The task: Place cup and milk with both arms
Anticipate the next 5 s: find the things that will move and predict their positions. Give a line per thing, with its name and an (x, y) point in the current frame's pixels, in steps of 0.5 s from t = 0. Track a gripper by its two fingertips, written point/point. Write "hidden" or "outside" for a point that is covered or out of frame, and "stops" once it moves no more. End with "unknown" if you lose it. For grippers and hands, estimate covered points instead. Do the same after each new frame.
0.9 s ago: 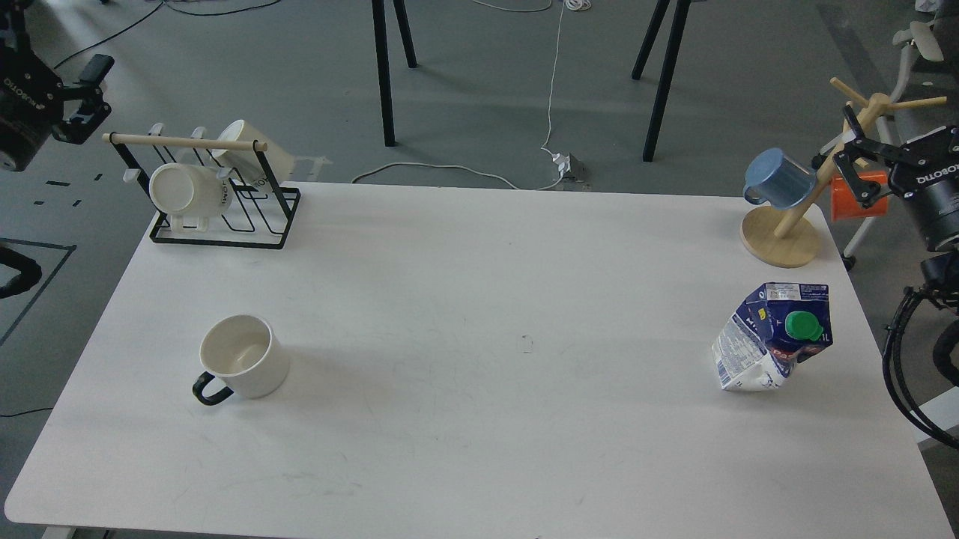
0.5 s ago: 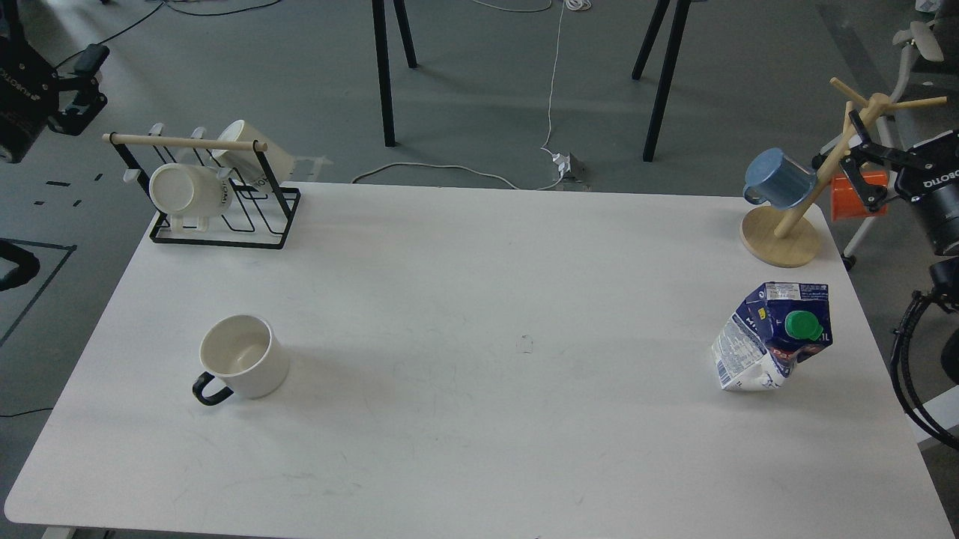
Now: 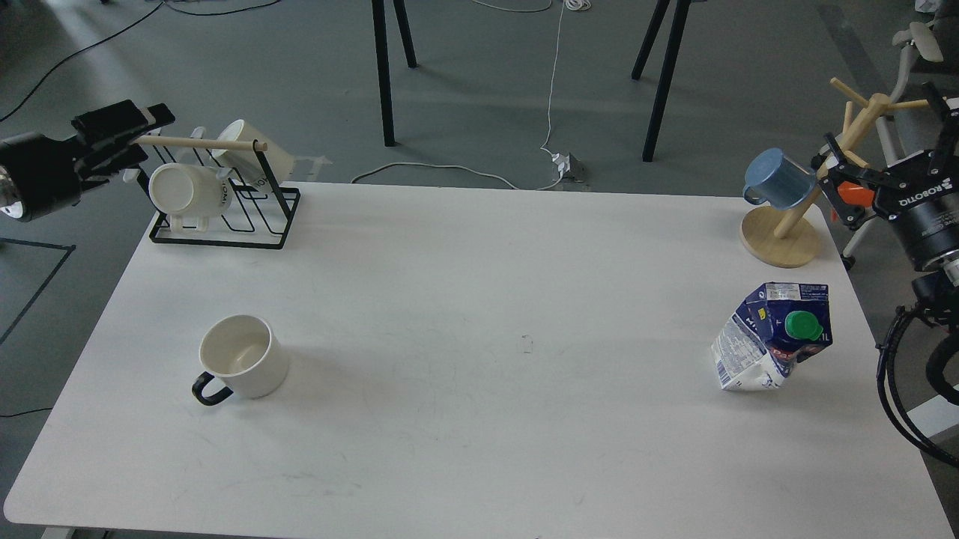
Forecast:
white mug with black handle: (243, 358) (243, 358) (243, 358) (243, 358) (268, 346) (363, 314) (435, 358) (470, 383) stops
robot's left gripper: (159, 122)/(132, 157) (202, 314)/(151, 304) (227, 338)/(181, 327) (241, 344)/(227, 342) (236, 326)/(236, 326) (336, 288)/(336, 288) (463, 348)/(461, 346) (458, 360)/(444, 347) (467, 264)/(434, 273) (151, 91)/(197, 149) (119, 144)/(169, 196)
robot's right gripper: (918, 89)/(829, 133) (910, 101)/(823, 145) (906, 106)/(820, 150) (912, 115)/(827, 159) (908, 121)/(824, 165) (918, 115)/(832, 158) (927, 113)/(840, 156) (927, 113)/(840, 157) outside/(926, 122) outside/(925, 378) (876, 413)/(806, 438)

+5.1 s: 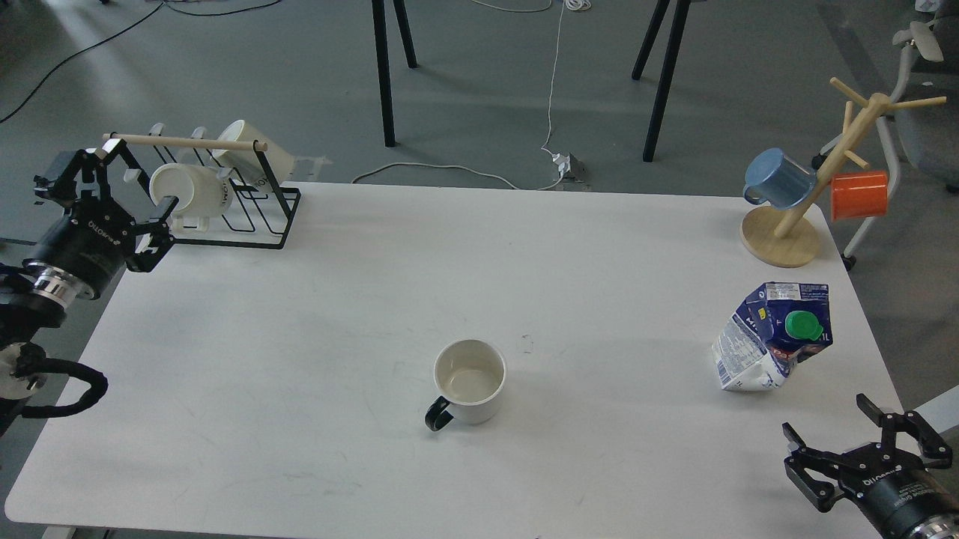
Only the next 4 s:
blue and white milk carton: (770, 337) (770, 337) (767, 335) (746, 337) (652, 350) (586, 366) (577, 377) (577, 386) (578, 392)
robot's left gripper: (123, 155)/(171, 207) (119, 189)/(164, 239) (115, 196)/(158, 246) (112, 204)/(153, 254) (119, 213)/(157, 263) (114, 218)/(151, 268) (104, 221)/(141, 271) stops
robot's right gripper: (855, 399)/(786, 424) (828, 359)/(760, 382) (781, 337)/(749, 346) (773, 332)/(750, 338) (646, 337)/(624, 350) (589, 359)/(567, 374) (587, 372)/(559, 391) (610, 372)/(554, 412) (700, 398)/(648, 445)

